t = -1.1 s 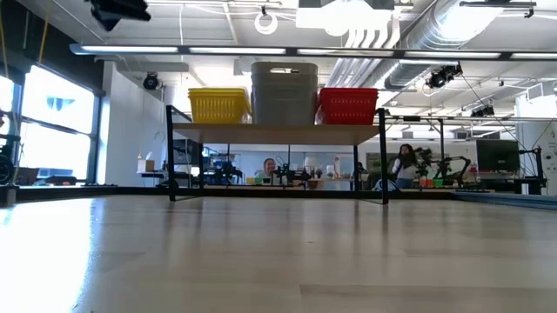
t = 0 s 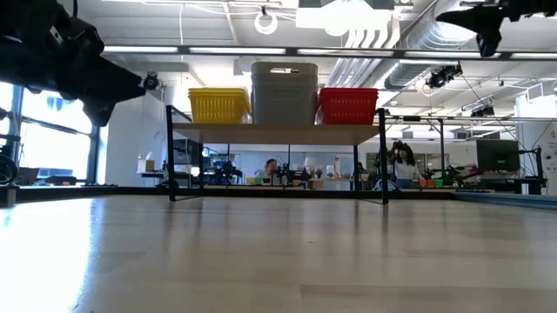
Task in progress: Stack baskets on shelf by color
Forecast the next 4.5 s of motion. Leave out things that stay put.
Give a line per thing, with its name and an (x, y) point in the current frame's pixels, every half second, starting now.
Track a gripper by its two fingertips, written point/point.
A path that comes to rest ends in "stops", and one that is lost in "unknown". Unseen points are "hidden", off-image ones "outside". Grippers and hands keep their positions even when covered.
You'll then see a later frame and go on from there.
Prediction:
right gripper: (436, 18)/(486, 57) (432, 49)/(479, 88) (428, 80)/(473, 119) (427, 86)/(472, 125) stops

